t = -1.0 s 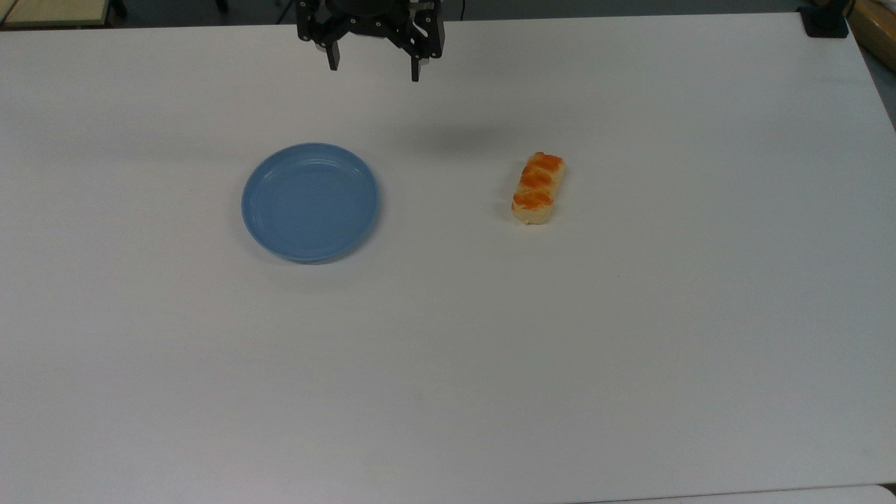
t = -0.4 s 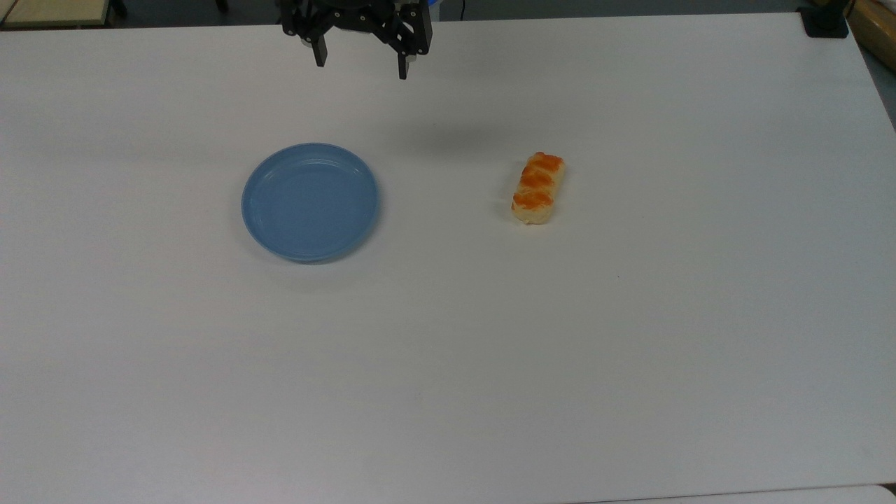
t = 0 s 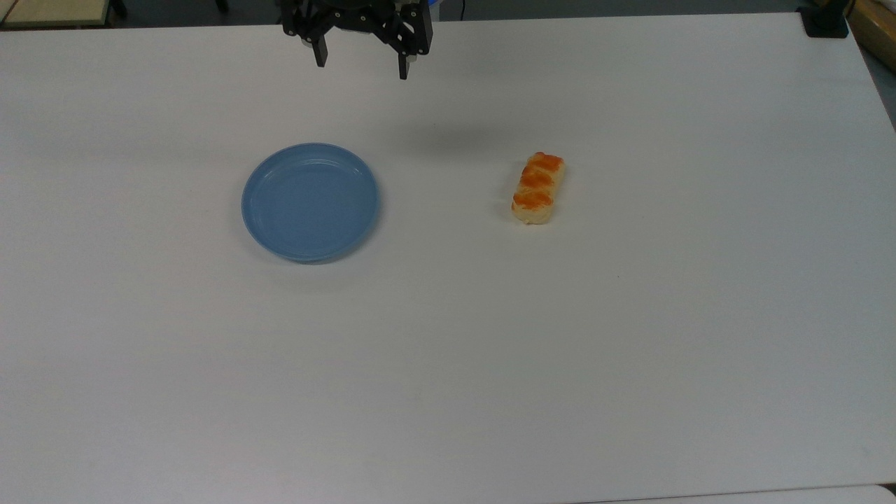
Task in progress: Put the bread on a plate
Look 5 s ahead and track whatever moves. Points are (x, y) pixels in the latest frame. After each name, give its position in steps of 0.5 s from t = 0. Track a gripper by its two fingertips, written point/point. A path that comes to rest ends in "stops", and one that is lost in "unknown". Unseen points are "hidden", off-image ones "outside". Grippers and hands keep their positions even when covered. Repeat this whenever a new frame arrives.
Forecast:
golden bread roll: (538, 188) (538, 188) (538, 188) (538, 188) (538, 188) (538, 188) (538, 188) (538, 188) (539, 188) (515, 183) (449, 171)
gripper: (329, 74)/(403, 80) (331, 74)/(405, 80) (337, 75)/(412, 80) (381, 82)/(453, 84) (456, 112)/(524, 115) (504, 141)/(568, 146) (535, 162)/(595, 169) (524, 178)/(580, 186) (532, 183)/(568, 189) (529, 186)/(548, 189) (446, 166)/(469, 169)

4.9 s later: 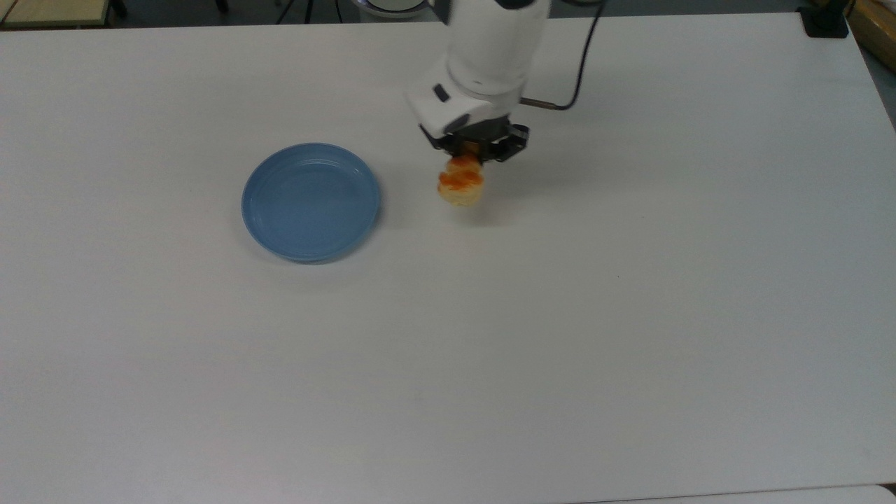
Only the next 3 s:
golden bread roll: (466, 169) (347, 180) (318, 205) stops
gripper: (461, 166)/(484, 169) (337, 179)/(363, 184) (317, 213)/(347, 220) (296, 210)/(349, 223) (293, 163)/(357, 177) (294, 66)/(368, 77) (277, 49)/(351, 57)

